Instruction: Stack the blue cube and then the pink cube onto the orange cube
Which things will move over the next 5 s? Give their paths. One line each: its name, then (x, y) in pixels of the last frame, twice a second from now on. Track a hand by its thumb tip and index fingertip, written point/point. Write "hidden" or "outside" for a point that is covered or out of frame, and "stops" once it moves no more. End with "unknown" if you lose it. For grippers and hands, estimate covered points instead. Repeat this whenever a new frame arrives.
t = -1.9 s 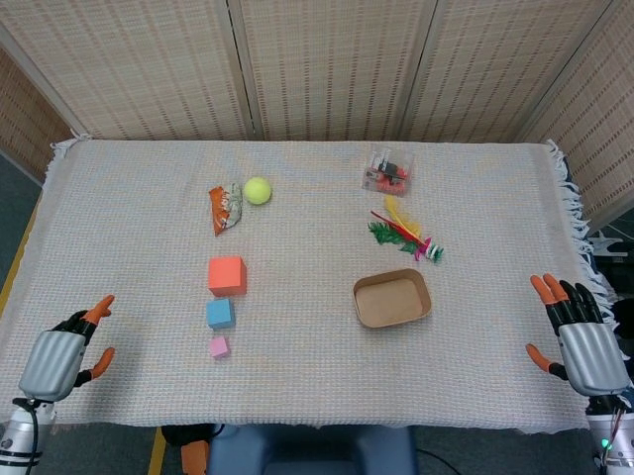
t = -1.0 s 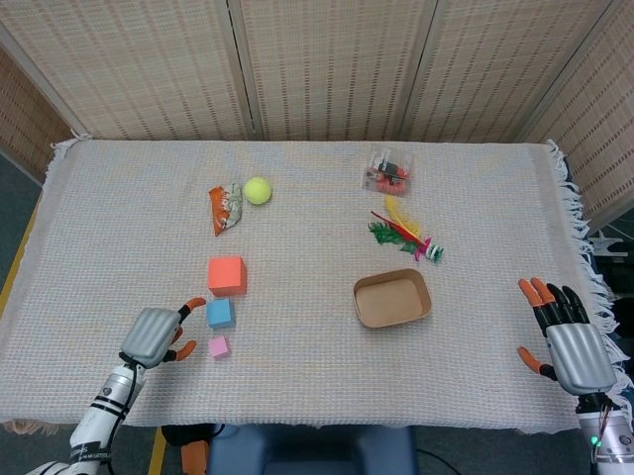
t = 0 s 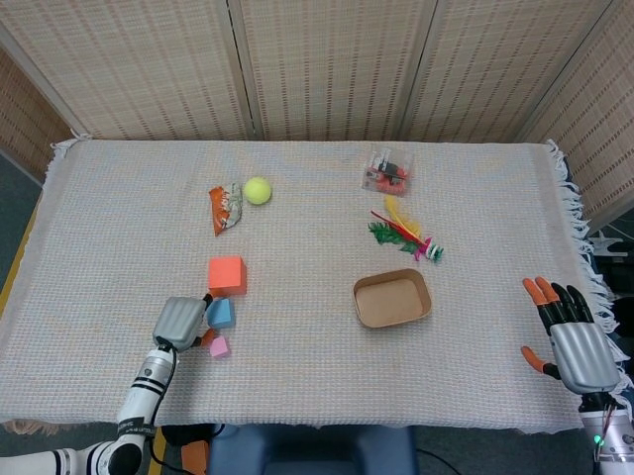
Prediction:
blue cube: (221, 314) (219, 314) (216, 310) (212, 285) (222, 267) stops
left robot hand: (214, 332)/(212, 297) (212, 331)/(215, 297) (209, 325)/(215, 293) (202, 300)/(211, 268) (212, 282)/(222, 251) (214, 283)/(224, 253) (215, 284)/(225, 254) (216, 286)/(228, 248) (210, 342)/(222, 299) (218, 372)/(231, 330) (225, 369)/(236, 328)

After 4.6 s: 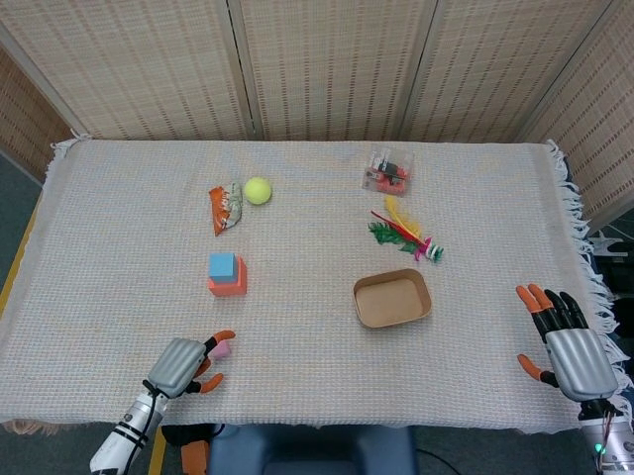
pink cube: (219, 347) (220, 347) (219, 347) (219, 347) (219, 347) (214, 344) (204, 323) (202, 279) (211, 265) (215, 263) (220, 264)
left robot hand: (221, 376)/(234, 334) (227, 368)/(237, 327) (223, 361)/(231, 325) (217, 359)/(224, 329) (213, 358)/(218, 332) (209, 354)/(214, 333) (199, 333)/(204, 312) (197, 290)/(202, 267) (206, 276)/(210, 254) (210, 274)/(214, 251) (216, 274)/(219, 252)

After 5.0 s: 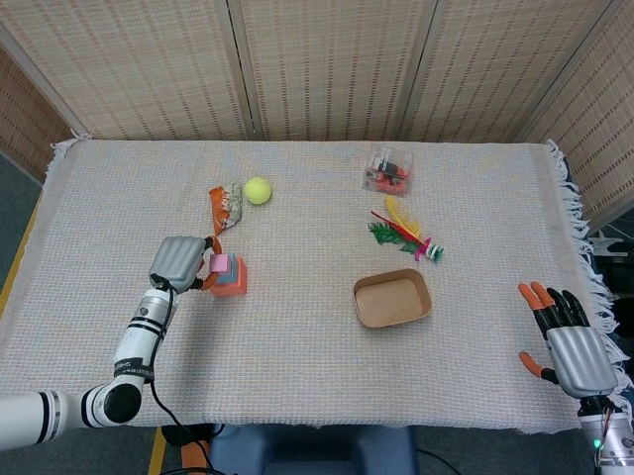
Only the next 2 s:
left robot hand: (216, 274)/(219, 252) (215, 274)/(218, 251) (214, 271)/(220, 246) (214, 278)/(222, 245) (158, 309)/(163, 264)

